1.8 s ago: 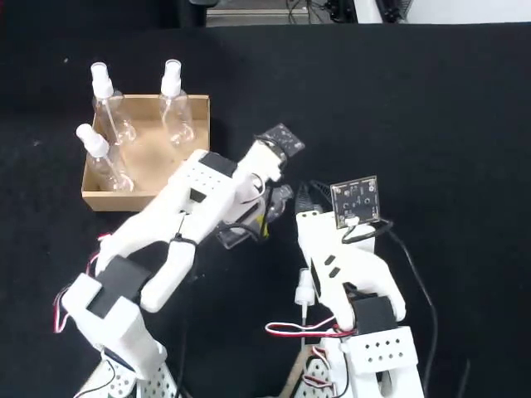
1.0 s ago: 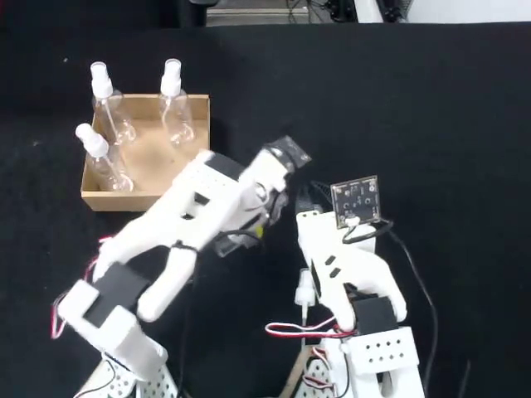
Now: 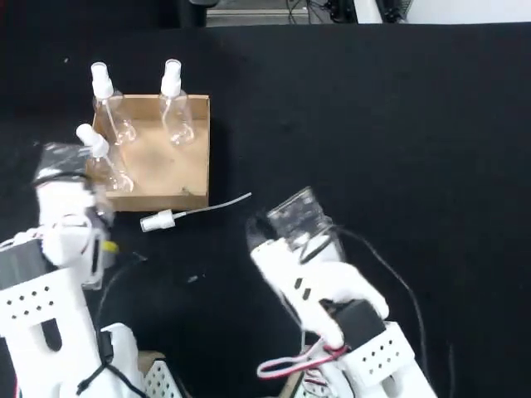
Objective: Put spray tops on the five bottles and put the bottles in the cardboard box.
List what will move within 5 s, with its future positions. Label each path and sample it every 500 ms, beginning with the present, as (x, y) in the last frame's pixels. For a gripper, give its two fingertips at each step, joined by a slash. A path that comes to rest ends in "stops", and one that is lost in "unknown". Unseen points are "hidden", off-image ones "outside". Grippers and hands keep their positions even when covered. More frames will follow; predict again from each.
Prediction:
clear plastic bottle: (95, 240) (52, 260) (39, 267) (27, 274) stops
white spray top with tube: (187, 213) (187, 213) (187, 213) (187, 213) (190, 216) (193, 219) stops
left gripper: (78, 240)/(115, 246) (36, 265)/(66, 246) (23, 273)/(50, 252) (10, 281)/(34, 259) stops
right gripper: (250, 219)/(259, 214) (194, 255)/(200, 245) (173, 250)/(182, 232) (153, 245)/(163, 219) (157, 243)/(166, 218) (160, 241)/(169, 217) (164, 239)/(172, 216) (161, 238)/(168, 215) (160, 237)/(167, 216) (161, 238)/(167, 218) (161, 239)/(167, 220)

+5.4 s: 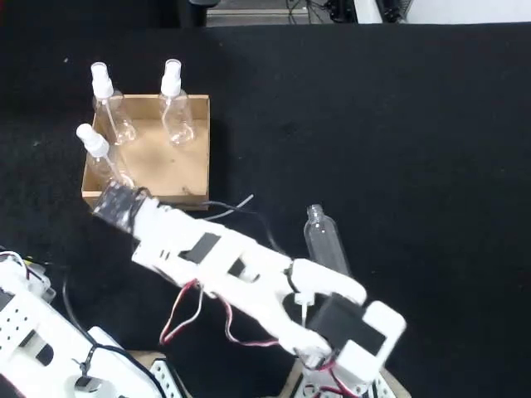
clear plastic bottle: (27, 274) (17, 276) (17, 276) (17, 276) (17, 276) (17, 276) (18, 276) (22, 277) (26, 272) (30, 267) (36, 244)
white spray top with tube: (192, 221) (196, 230) (196, 230) (197, 230) hidden (307, 180) (349, 158) hidden hidden (416, 203) (385, 183)
left gripper: (9, 282)/(32, 260) (2, 284)/(23, 261) (2, 284)/(23, 261) (2, 284)/(23, 261) (2, 284)/(23, 261) (2, 284)/(23, 261) (2, 285)/(24, 262) (5, 285)/(29, 262) (9, 280)/(35, 257) (13, 276)/(41, 252) (20, 253)/(54, 232)
right gripper: (159, 236)/(166, 218) (165, 243)/(170, 226) (167, 244)/(171, 227) (174, 238)/(179, 222) (198, 212)/(208, 197) (287, 164)/(306, 156) (345, 147)/(364, 143) (398, 179)/(414, 179) (399, 178)/(415, 176) (399, 176)/(416, 173) (367, 161)/(386, 156)

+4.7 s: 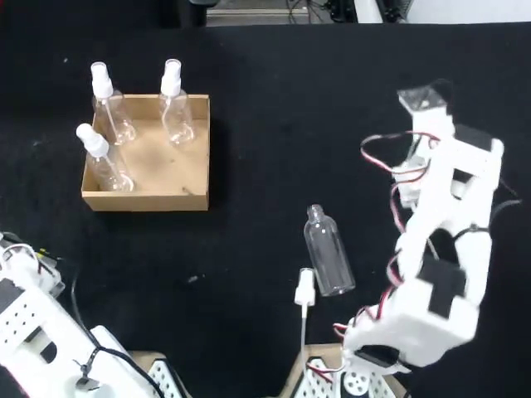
clear plastic bottle: (32, 265) (38, 229) (79, 180) (118, 158) (152, 154) (177, 155) (178, 156) (178, 156) (178, 157) stops
white spray top with tube: (416, 203) (364, 169) (326, 151) (286, 111) (256, 68) (235, 51) (206, 39) (195, 42) (187, 54) (180, 75) (174, 112)
left gripper: (14, 274)/(43, 250) (23, 239)/(62, 219) (65, 193)/(109, 180) (104, 166)/(149, 160) (138, 154)/(181, 156) (162, 154)/(204, 160) stops
right gripper: (399, 176)/(417, 172) (346, 151)/(365, 145) (302, 124)/(326, 116) (264, 74)/(291, 69) (240, 25)/(271, 26) (220, 8)/(256, 8) (193, 0)/(233, 0) (185, 2)/(225, 0) (175, 8)/(214, 3) (162, 34)/(196, 24) (159, 76)/(189, 64)

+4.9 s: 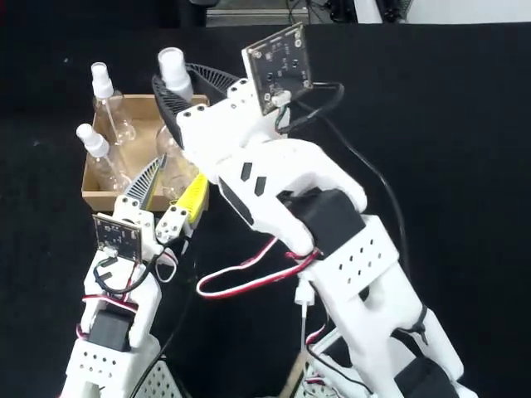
clear plastic bottle: (179, 161) (178, 158) (177, 158) (177, 159) (177, 159) (177, 158) (178, 158) (178, 160) (136, 157) hidden hidden
white spray top with tube: (174, 109) (172, 124) (172, 131) (170, 133) (170, 133) (171, 131) (172, 130) (173, 132) (130, 129) hidden hidden
left gripper: (163, 155)/(207, 163) (163, 154)/(206, 162) (162, 154)/(206, 161) (161, 155)/(205, 163) (161, 156)/(204, 163) (162, 155)/(205, 162) (163, 154)/(206, 161) (162, 158)/(205, 164) (120, 161)/(164, 158) (22, 172)/(40, 153) outside
right gripper: (155, 77)/(186, 65) (176, 72)/(204, 60) (188, 59)/(198, 56) (171, 68)/(182, 65) (197, 95)/(207, 92) (251, 133)/(261, 131) (305, 172)/(315, 169) (298, 204)/(308, 202) (296, 211)/(305, 209) stops

